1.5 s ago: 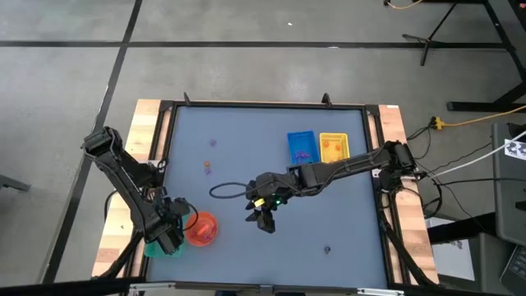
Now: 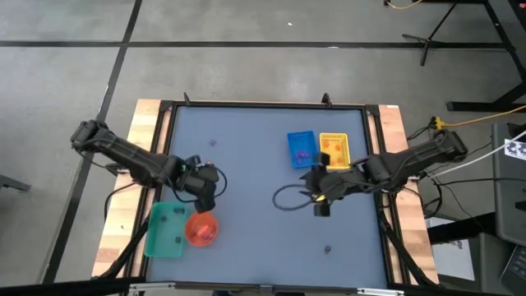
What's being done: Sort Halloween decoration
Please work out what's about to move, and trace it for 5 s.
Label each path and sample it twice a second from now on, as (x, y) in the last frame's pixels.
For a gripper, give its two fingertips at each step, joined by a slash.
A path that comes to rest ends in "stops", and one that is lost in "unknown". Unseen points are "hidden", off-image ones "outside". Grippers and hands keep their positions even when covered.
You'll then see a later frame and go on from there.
robot's left gripper: (210, 180)/(213, 190) (206, 163)/(211, 171) (206, 165)/(212, 172) (206, 167)/(211, 174) (206, 168)/(211, 174) (207, 169)/(210, 173) (208, 170)/(209, 172) (211, 171)/(211, 171) (217, 172)/(217, 172) (248, 161)/(248, 161) (278, 159)/(278, 159)

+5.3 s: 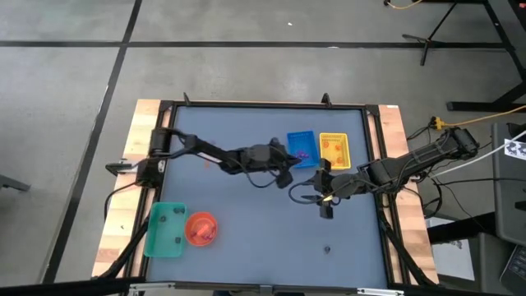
robot's left gripper: (301, 160)/(301, 160) (305, 152)/(305, 153) (303, 147)/(305, 152) stops
robot's right gripper: (301, 196)/(302, 185) (303, 203)/(302, 192) (303, 203)/(302, 192) (304, 206)/(303, 195) (323, 239)/(319, 228) (336, 256)/(332, 244) (330, 258)/(327, 247) (327, 255)/(325, 244) stops

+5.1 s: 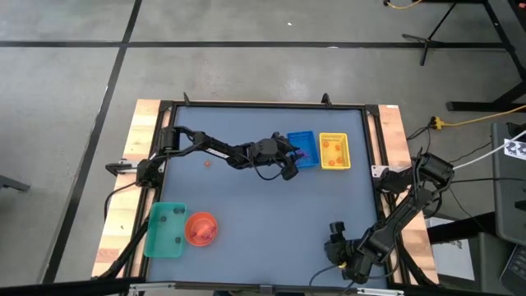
black spider ring: (327, 249) (327, 249) (316, 243) (304, 236) (293, 229) (282, 231) (279, 232) stops
robot's left gripper: (302, 149)/(304, 154) (302, 149)/(304, 154) (306, 153)/(307, 159) (297, 181)/(295, 188) (289, 217)/(285, 223) (286, 226)/(282, 233) (285, 229)/(281, 235) (285, 229)/(281, 235) (285, 229)/(281, 235) (285, 229)/(281, 234) (284, 228)/(283, 231)
robot's right gripper: (326, 256)/(324, 245) (326, 253)/(325, 249) (323, 252)/(322, 247) (309, 238)/(308, 232) (295, 235)/(294, 229) (282, 233)/(281, 228) (281, 236)/(280, 231) (279, 235)/(278, 230) stops

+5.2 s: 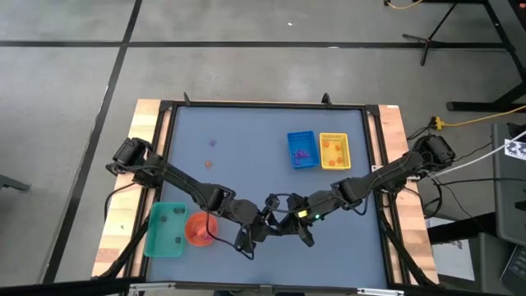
black spider ring: (275, 230) (268, 233) (260, 236) hidden hidden hidden hidden hidden (159, 229) stops
robot's left gripper: (284, 228)/(283, 231) (284, 230)/(282, 232) (262, 237)/(261, 240) (231, 241)/(230, 244) (181, 230)/(181, 233) (169, 228)/(170, 231) (169, 221)/(173, 231) (190, 202)/(196, 211) (204, 171)/(211, 179) (211, 152)/(219, 159) (204, 155)/(212, 161)
robot's right gripper: (278, 233)/(277, 228) (278, 236)/(277, 225) (282, 237)/(280, 225) (286, 236)/(285, 224) (285, 235)/(285, 223) (285, 235)/(285, 223) (285, 235)/(285, 223) (284, 232)/(284, 221) stops

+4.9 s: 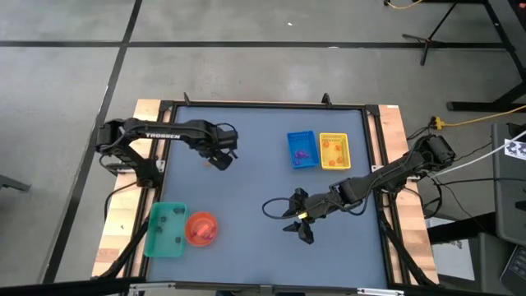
orange pumpkin ring: (207, 164) hidden hidden hidden hidden hidden hidden hidden hidden (274, 180) (274, 179)
robot's left gripper: (207, 150)/(215, 157) (207, 162)/(214, 167) (207, 163)/(214, 168) (208, 163)/(214, 167) (209, 163)/(213, 166) (209, 163)/(213, 166) (211, 165)/(214, 168) (227, 163)/(231, 166) (256, 171)/(258, 174) (271, 178)/(272, 182) (274, 179)/(274, 183)
robot's right gripper: (283, 229)/(283, 217) (284, 229)/(284, 217) (284, 229)/(284, 217) (284, 229)/(284, 217) (284, 229)/(284, 217) (284, 229)/(284, 217) (284, 229)/(284, 217) (284, 229)/(283, 217) (276, 203)/(279, 189) (271, 197)/(273, 183) (270, 194)/(272, 180)

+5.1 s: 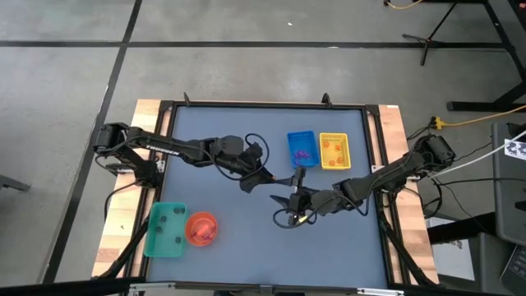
robot's right gripper: (270, 194)/(272, 180) (272, 195)/(275, 181) (273, 191)/(277, 178) (273, 191)/(276, 178) (272, 193)/(275, 181) (273, 190)/(274, 184) (273, 190)/(274, 184) (276, 187)/(277, 181) (289, 174)/(290, 169) (317, 151)/(318, 146) (320, 153)/(322, 148)

